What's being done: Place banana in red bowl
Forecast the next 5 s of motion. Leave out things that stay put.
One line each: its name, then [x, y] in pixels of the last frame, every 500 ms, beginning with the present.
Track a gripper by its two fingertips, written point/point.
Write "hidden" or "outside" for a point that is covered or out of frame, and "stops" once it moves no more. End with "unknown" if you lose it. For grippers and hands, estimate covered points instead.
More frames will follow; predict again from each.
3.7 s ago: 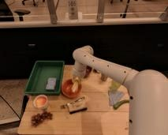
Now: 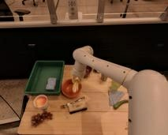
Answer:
peeled toy banana: [76, 86] [75, 85] [73, 85] [72, 86] stops
robot's right gripper: [77, 84]/[74, 83] [78, 84]/[73, 83] [80, 84]/[66, 83] [81, 84]/[64, 82] [81, 84]/[64, 82] [82, 84]/[66, 82] stops

